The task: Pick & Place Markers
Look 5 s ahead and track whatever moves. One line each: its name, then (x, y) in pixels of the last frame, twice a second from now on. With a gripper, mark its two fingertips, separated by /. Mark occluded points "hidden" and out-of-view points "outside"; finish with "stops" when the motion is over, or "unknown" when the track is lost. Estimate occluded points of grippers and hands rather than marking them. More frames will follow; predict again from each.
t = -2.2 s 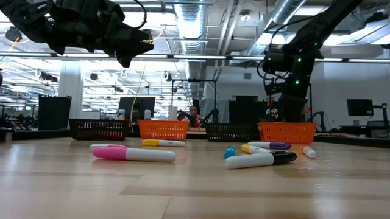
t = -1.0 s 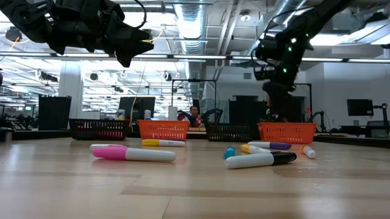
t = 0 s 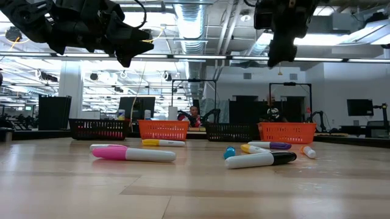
robot's right gripper: (270, 59)/(270, 66) (271, 89)/(273, 94) (263, 122)/(267, 125) (258, 138)/(262, 139) (262, 139)/(266, 139) (265, 148)/(270, 148) (268, 149)/(270, 149) (262, 142)/(264, 142) (268, 139)/(267, 138) (273, 142)/(269, 141) (272, 144)/(267, 143)

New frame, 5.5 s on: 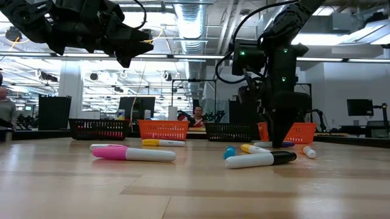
purple-capped marker: (274, 144) (274, 144) (266, 127) (265, 91) (264, 55) (268, 49) (281, 96) (273, 102) hidden hidden hidden
robot's right gripper: (276, 152)/(274, 151) (271, 148)/(271, 148) (266, 129)/(266, 130) (274, 94)/(274, 96) (263, 38)/(262, 42) (271, 50)/(271, 53) (280, 98)/(280, 99) (274, 104)/(274, 104) (275, 116)/(276, 116) (279, 128)/(280, 128) (278, 128)/(279, 128)

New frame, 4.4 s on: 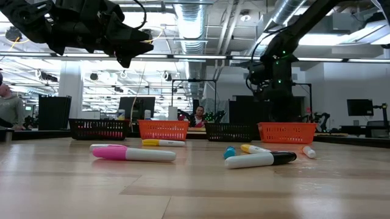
robot's left gripper: (153, 47)/(149, 38) (153, 47)/(149, 38) (153, 47)/(149, 38) (153, 47)/(149, 38) (153, 47)/(149, 38) (153, 47)/(149, 38) (153, 48)/(149, 39) (153, 48)/(149, 39) (153, 47)/(148, 38) (144, 28)/(135, 17) (134, 37)/(125, 26)
robot's right gripper: (281, 128)/(282, 128) (278, 128)/(279, 128) (276, 127)/(277, 128) (268, 100)/(270, 101) (271, 55)/(271, 59) (284, 59)/(290, 65) (303, 96)/(310, 99) (298, 107)/(309, 109) (291, 127)/(317, 128) (301, 139)/(328, 140) (291, 143)/(316, 144)

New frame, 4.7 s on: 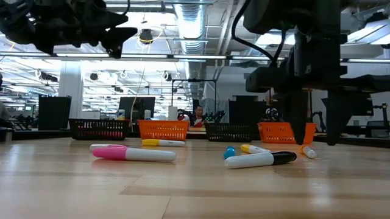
orange-capped marker: (308, 151) (308, 151) (309, 151) (316, 150) (300, 95) (279, 27) (280, 10) (288, 4) (285, 72) (288, 106) (288, 120)
robot's left gripper: (137, 29)/(129, 19) (132, 42)/(124, 32) (132, 43)/(123, 33) (132, 43)/(123, 33) (132, 43)/(123, 33) (132, 43)/(123, 33) (132, 43)/(123, 32) (132, 41)/(123, 31) (132, 40)/(123, 30) (132, 40)/(123, 30) (136, 45)/(130, 35)
robot's right gripper: (301, 144)/(328, 145) (292, 153)/(316, 155) (302, 157)/(318, 158) (310, 153)/(314, 153) (287, 119)/(290, 119) (261, 37)/(263, 39) outside (274, 10)/(275, 13) (277, 76)/(279, 76) (282, 108)/(283, 108) (280, 124)/(281, 123)

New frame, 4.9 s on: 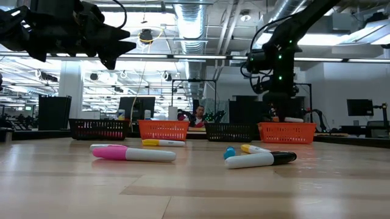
robot's left gripper: (136, 45)/(130, 35) (136, 45)/(130, 35) (136, 45)/(130, 35) (136, 43)/(130, 31) (148, 49)/(142, 36) (160, 85)/(155, 74) (165, 95)/(161, 86) (170, 109)/(167, 100) (168, 121)/(167, 114) (165, 123)/(163, 117) (172, 122)/(168, 117)
robot's right gripper: (281, 122)/(282, 121) (276, 125)/(277, 125) (274, 126)/(275, 124) (256, 95)/(260, 95) (243, 64)/(248, 68) (246, 62)/(252, 68) (248, 57)/(253, 62) (267, 46)/(269, 51) (278, 51)/(278, 57) stops

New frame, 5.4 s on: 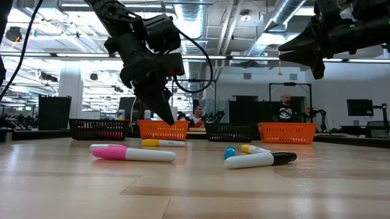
yellow-capped marker: (163, 143) (163, 143) (163, 143) (164, 143) (181, 112) (202, 74) (214, 32) (215, 26) stops
robot's left gripper: (172, 124)/(169, 122) (166, 145)/(163, 145) (162, 146)/(158, 147) (159, 147)/(157, 147) (165, 144)/(164, 144) (201, 80)/(201, 79) (213, 35)/(214, 32) (215, 29)/(215, 26) stops
robot's right gripper: (278, 51)/(278, 57) (278, 50)/(278, 57) (278, 50)/(278, 56) (278, 50)/(278, 56) (277, 48)/(278, 55) (273, 39)/(273, 47) (250, 33)/(251, 48) (227, 20)/(229, 34) (221, 9)/(222, 25) (210, 13)/(212, 28) (212, 18)/(212, 25)

